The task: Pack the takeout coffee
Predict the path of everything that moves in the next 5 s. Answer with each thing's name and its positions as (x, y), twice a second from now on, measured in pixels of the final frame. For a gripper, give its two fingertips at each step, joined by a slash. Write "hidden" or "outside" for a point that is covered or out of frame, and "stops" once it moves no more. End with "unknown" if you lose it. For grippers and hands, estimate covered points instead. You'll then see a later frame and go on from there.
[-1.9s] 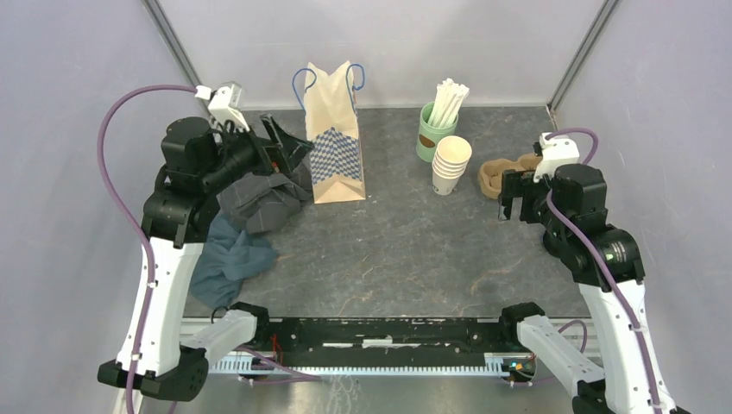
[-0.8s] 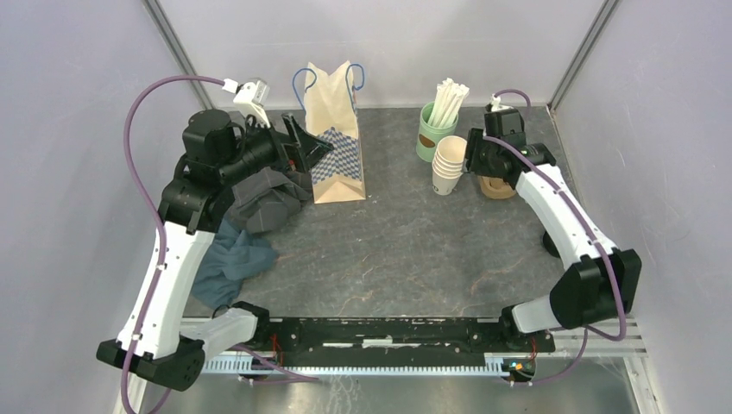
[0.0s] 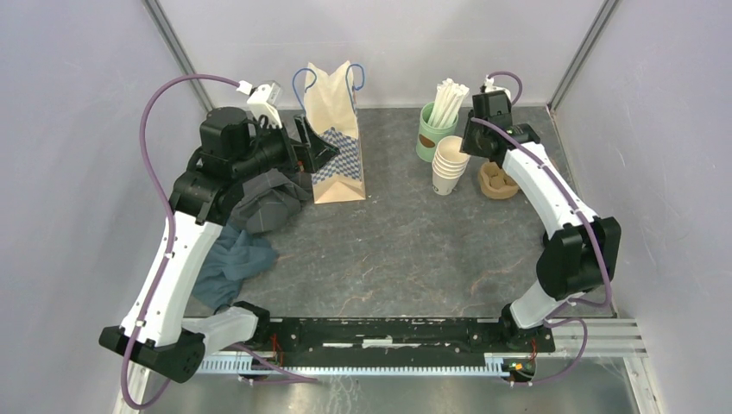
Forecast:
white paper cup: (452, 157) (452, 157) (452, 157) (452, 154) (453, 145) (455, 145) (424, 244) (414, 249) stops
robot's left gripper: (310, 148)/(337, 149) (310, 148)/(338, 150) (311, 148)/(338, 150) (311, 148)/(338, 150) (313, 149)/(341, 152) (315, 150)/(343, 153) (317, 154)/(344, 157) (317, 154)/(344, 157) (320, 158)/(347, 162) (340, 175)/(368, 185) (339, 180)/(367, 191)
robot's right gripper: (467, 146)/(477, 147) (468, 147)/(473, 148) (468, 150)/(473, 150) (470, 151)/(470, 151) (474, 140)/(474, 140) (480, 128)/(480, 128) (433, 232)/(433, 232) (423, 234)/(432, 228) (514, 200)/(539, 204) (544, 231)/(556, 235) (549, 227)/(555, 229)

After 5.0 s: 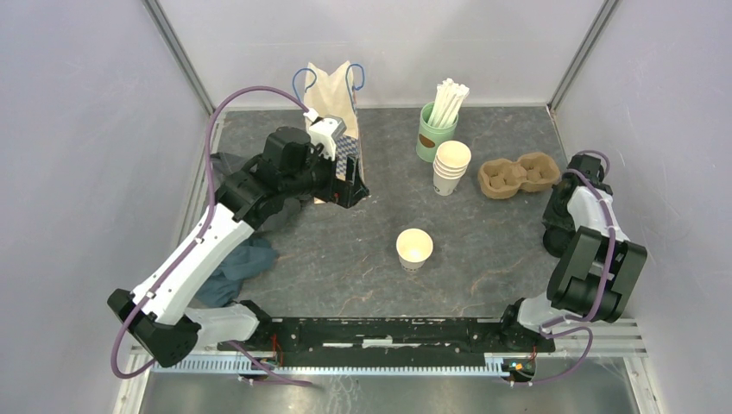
black plastic lid: (563, 238) (563, 238) (563, 238) (563, 238) (563, 238) (563, 238) (563, 238) (563, 238) (562, 238) (562, 237) (557, 220)

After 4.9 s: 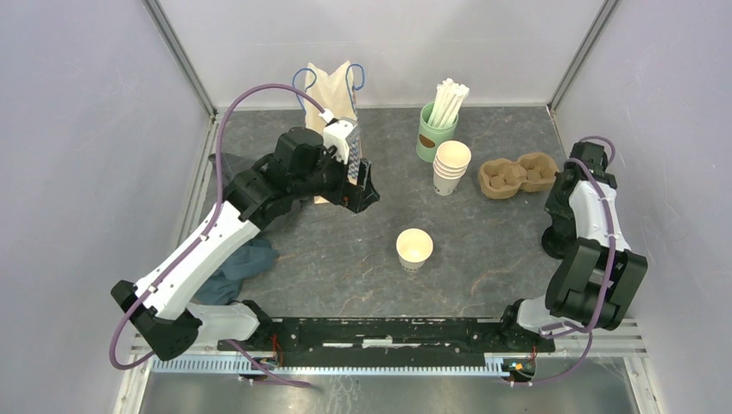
black plastic lid: (564, 224) (504, 188) (439, 170) (406, 179) (397, 179) (396, 179) (395, 178) stops
robot's left gripper: (350, 182)/(378, 196) (352, 174)/(380, 188) (367, 171)/(393, 171) (380, 185)/(395, 166) (379, 174)/(391, 155) (382, 177)/(395, 157) (386, 180)/(400, 162) stops
robot's right gripper: (555, 216)/(555, 216) (520, 183)/(520, 183) (440, 168)/(440, 168) (416, 182)/(416, 182) (408, 182)/(408, 182) (405, 183)/(405, 183) (404, 180)/(404, 180) (404, 178)/(404, 178) stops

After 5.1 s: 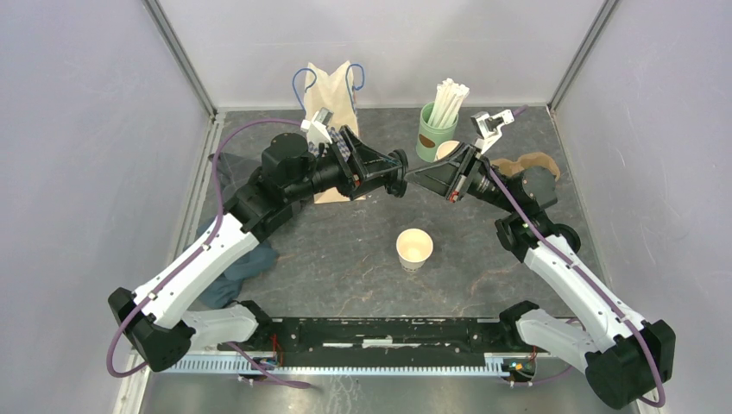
black plastic lid: (396, 173) (389, 181) (414, 234) (414, 241) stops
robot's left gripper: (387, 179)/(400, 164) (378, 185)/(395, 172) (398, 224)/(427, 229) (400, 229)/(427, 241) (402, 232)/(428, 245) (404, 234)/(429, 247) (403, 233)/(428, 247) (402, 232)/(428, 246) (402, 235)/(428, 249) (400, 234)/(429, 250) (388, 229)/(417, 238)
robot's right gripper: (405, 174)/(405, 174) (417, 153)/(430, 149) (484, 179)/(524, 174) (495, 185)/(537, 182) (494, 186)/(535, 183) (493, 188)/(533, 185) (491, 189)/(532, 186) (490, 188)/(530, 184) (490, 187)/(530, 184) (488, 189)/(528, 186) (458, 204)/(489, 197)

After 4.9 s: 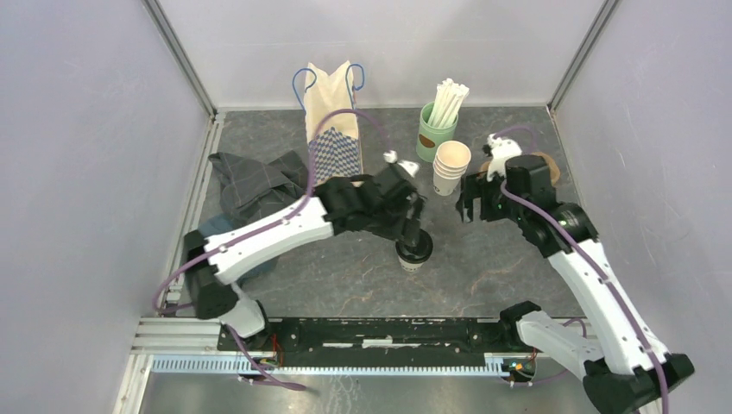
robot's left gripper: (387, 229)/(416, 237) (385, 236)/(404, 236) (392, 239)/(407, 239) (393, 241)/(406, 241) (394, 241)/(406, 241) (391, 237)/(412, 237) (393, 240)/(407, 240) (387, 237)/(412, 239) (393, 246)/(407, 247) (395, 247)/(406, 248) (392, 237)/(412, 239)
robot's right gripper: (457, 205)/(488, 198) (442, 247)/(455, 245) (434, 247)/(443, 244) (430, 243)/(437, 241) (430, 245)/(435, 244) (425, 246)/(433, 244) (426, 247)/(431, 247) (423, 236)/(434, 235) (425, 230)/(432, 230) (427, 237)/(431, 237) (428, 242)/(436, 243)

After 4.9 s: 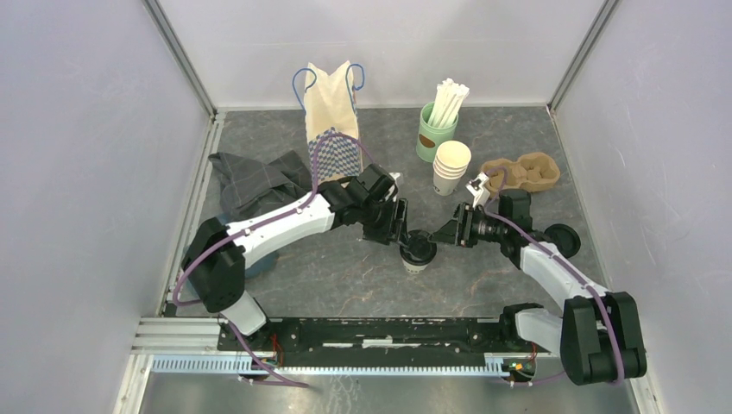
robot's left gripper: (390, 243)/(408, 244) (393, 248)/(406, 249) (390, 246)/(409, 248) (388, 257)/(397, 257) (391, 253)/(400, 252) (392, 252)/(401, 251) (395, 254)/(402, 254) (397, 249)/(406, 250) (394, 233)/(418, 236) (409, 248)/(420, 249) (402, 233)/(428, 240)
robot's right gripper: (428, 238)/(435, 239) (429, 244)/(434, 245) (429, 246)/(434, 247) (430, 246)/(434, 247) (430, 246)/(434, 247) (430, 247)/(435, 248) (432, 247)/(437, 248) (432, 247)/(437, 248) (432, 247)/(437, 248) (429, 254)/(435, 256) (426, 260)/(438, 262)

